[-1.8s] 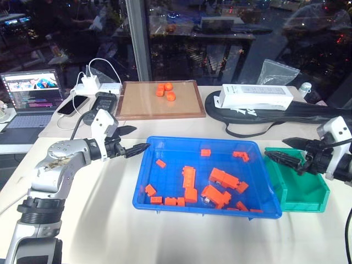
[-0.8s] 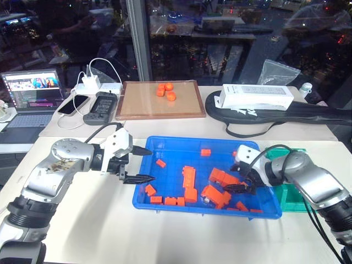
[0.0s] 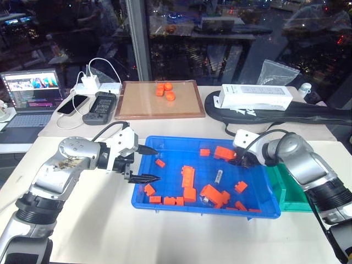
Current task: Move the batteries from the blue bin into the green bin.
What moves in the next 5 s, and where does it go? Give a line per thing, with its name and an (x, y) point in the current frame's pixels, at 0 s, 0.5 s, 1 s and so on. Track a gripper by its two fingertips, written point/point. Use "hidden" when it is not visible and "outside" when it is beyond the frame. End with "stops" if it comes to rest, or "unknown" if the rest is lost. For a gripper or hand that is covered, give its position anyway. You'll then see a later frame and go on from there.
grey battery: (219, 176) (217, 176) (216, 175) (217, 173) (255, 165) (295, 162) hidden hidden hidden hidden hidden
stepped orange block assembly: (215, 196) (213, 195) (212, 195) (212, 195) (212, 194) (211, 194) (212, 194) (213, 195) (213, 195) (225, 180) (232, 169)
left gripper: (158, 153)/(161, 178) (162, 153)/(163, 178) (163, 151)/(165, 177) (164, 150)/(165, 176) (174, 141)/(174, 167) (182, 132)/(182, 158) (179, 132)/(180, 159) (177, 133)/(177, 159) (175, 134)/(176, 161) (177, 137)/(177, 164) (178, 139)/(178, 165)
right gripper: (232, 151)/(227, 162) (224, 153)/(218, 170) (219, 160)/(212, 179) (220, 164)/(212, 180) (258, 158)/(249, 172) (292, 157)/(282, 172) (258, 164)/(249, 182) (224, 171)/(217, 192) (207, 180)/(200, 196) (218, 171)/(212, 182) (223, 156)/(215, 173)

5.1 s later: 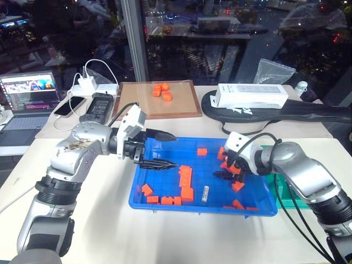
grey battery: hidden hidden hidden (300, 191) (294, 186) (293, 185) (298, 189) (297, 189) (296, 188) hidden hidden
grey battery: (205, 194) (206, 193) (208, 187) (261, 153) (295, 164) (278, 175) (284, 179) (283, 178) (282, 178) hidden hidden
square orange brick: (188, 194) (188, 194) (188, 194) (190, 194) (186, 194) (185, 194) (189, 194) (185, 194) (180, 193) stops
left gripper: (178, 139)/(178, 166) (176, 141)/(177, 167) (175, 141)/(175, 167) (180, 138)/(180, 164) (183, 140)/(183, 166) (178, 140)/(179, 166) (169, 141)/(170, 167) stops
right gripper: (222, 153)/(212, 174) (208, 175)/(202, 198) (209, 178)/(203, 197) (261, 149)/(251, 164) (297, 157)/(285, 172) (271, 120)/(256, 141) (188, 158)/(176, 177) (190, 163)/(187, 179) (193, 167)/(198, 182) (213, 160)/(208, 172) (210, 168)/(203, 180)

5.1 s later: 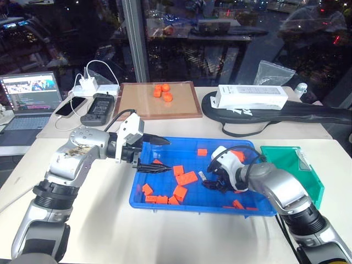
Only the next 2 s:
grey battery: (203, 177) (226, 162) (294, 144) (290, 162) (287, 180)
left gripper: (171, 143)/(172, 168) (174, 141)/(175, 167) (179, 136)/(182, 161) (167, 128)/(174, 150) (156, 120)/(166, 140)
right gripper: (208, 170)/(202, 183) (233, 157)/(227, 167) (305, 133)/(294, 146) (303, 133)/(288, 147) (301, 133)/(282, 148)

